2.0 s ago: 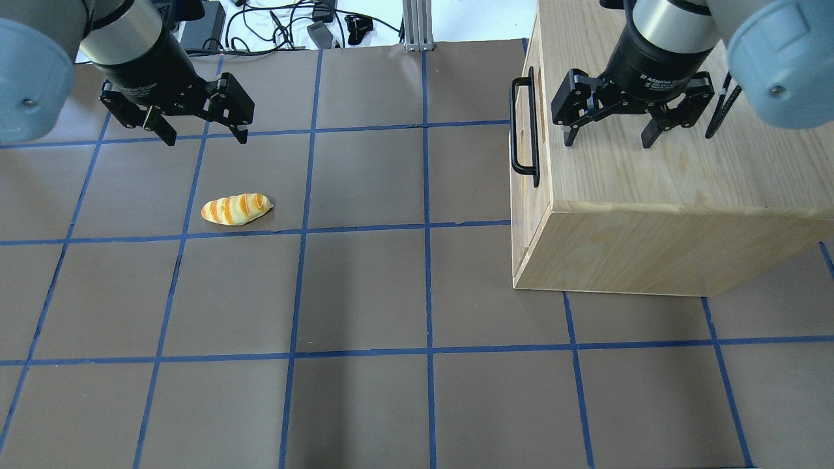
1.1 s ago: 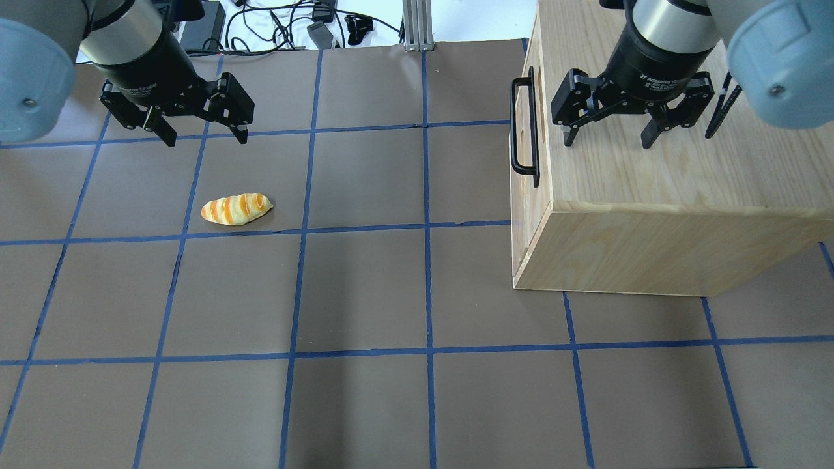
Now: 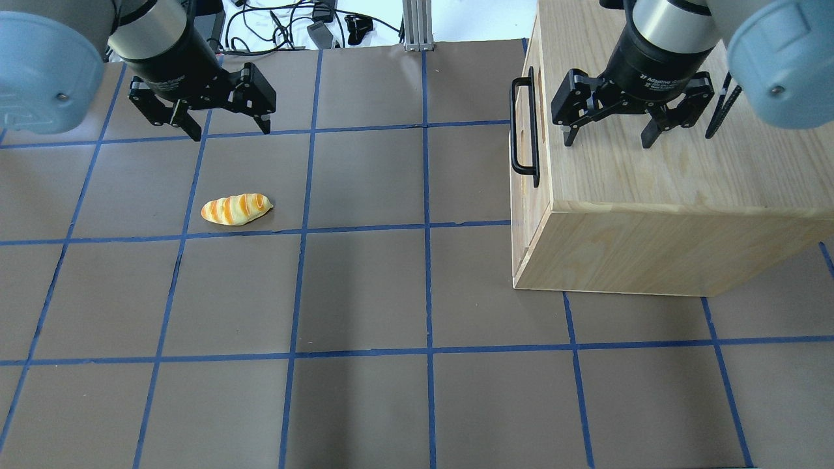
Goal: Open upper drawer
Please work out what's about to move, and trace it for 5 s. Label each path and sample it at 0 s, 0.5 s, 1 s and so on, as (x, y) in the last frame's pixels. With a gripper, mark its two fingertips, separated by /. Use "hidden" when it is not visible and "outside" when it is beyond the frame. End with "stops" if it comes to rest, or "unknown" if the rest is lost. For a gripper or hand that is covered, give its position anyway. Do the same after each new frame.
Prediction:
robot's left gripper: (203, 136)/(267, 129) (280, 125)/(340, 114) (349, 124)/(407, 110) (388, 128)/(446, 115) (409, 130)/(467, 117) (426, 136)/(484, 124) (440, 138)/(497, 127) (450, 141)/(507, 129) (457, 144)/(514, 132) stops

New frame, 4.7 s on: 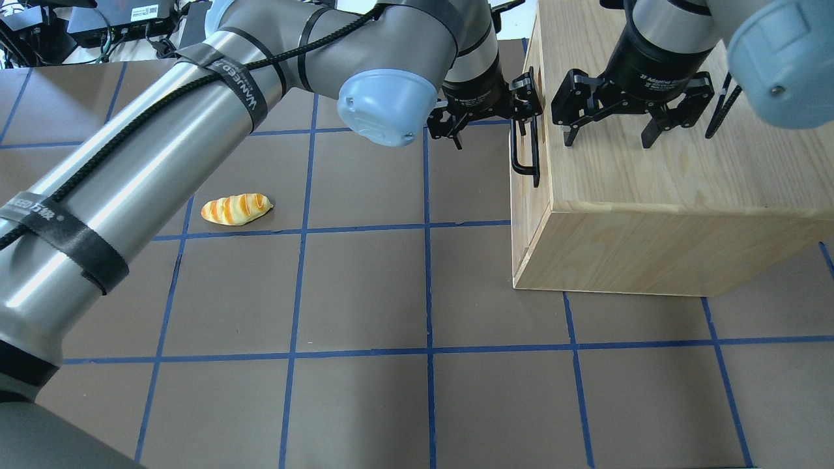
wooden drawer with black handle: (537, 132) (537, 132) (536, 132) (532, 132) (526, 132) (521, 132) (516, 132) (509, 132) (502, 132) (495, 132) (489, 132)
robot's left gripper: (462, 145)/(519, 132) (462, 147)/(519, 135) (459, 148)/(515, 136) (448, 142)/(504, 133) (441, 140)/(498, 131) (429, 136)/(486, 126) (418, 133)/(474, 123) (406, 131)/(462, 121) (390, 128)/(446, 116) (378, 126)/(433, 114) (363, 123)/(418, 111)

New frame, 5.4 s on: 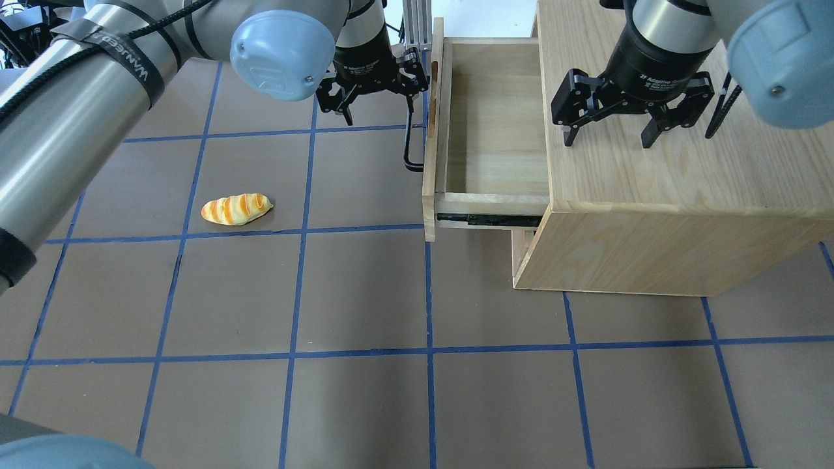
robot's left gripper: (352, 121)/(407, 109) (344, 119)/(399, 108) (343, 116)/(398, 104) (354, 121)/(409, 109) (356, 129)/(411, 117) (357, 128)/(411, 116) (359, 125)/(414, 112) (359, 128)/(413, 116) (351, 125)/(405, 113) (345, 124)/(400, 112) (330, 118)/(385, 107)

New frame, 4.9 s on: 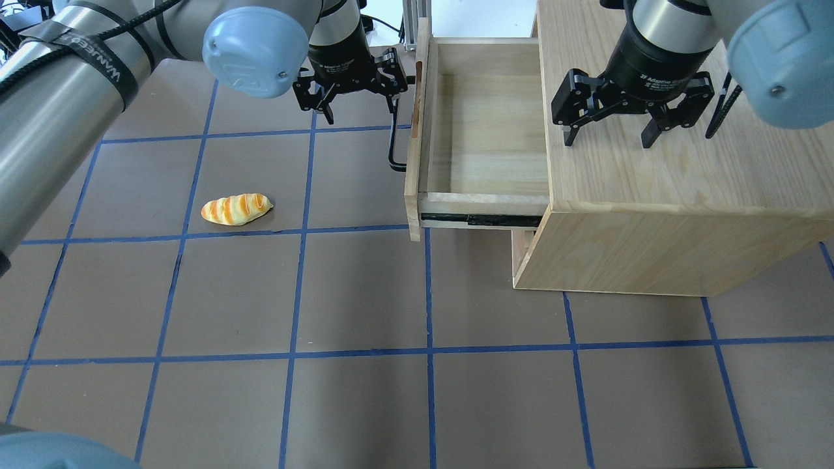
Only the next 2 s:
robot's left gripper: (334, 120)/(389, 109) (319, 116)/(377, 105) (252, 92)/(313, 83) (170, 96)/(234, 91) (152, 121)/(218, 117)

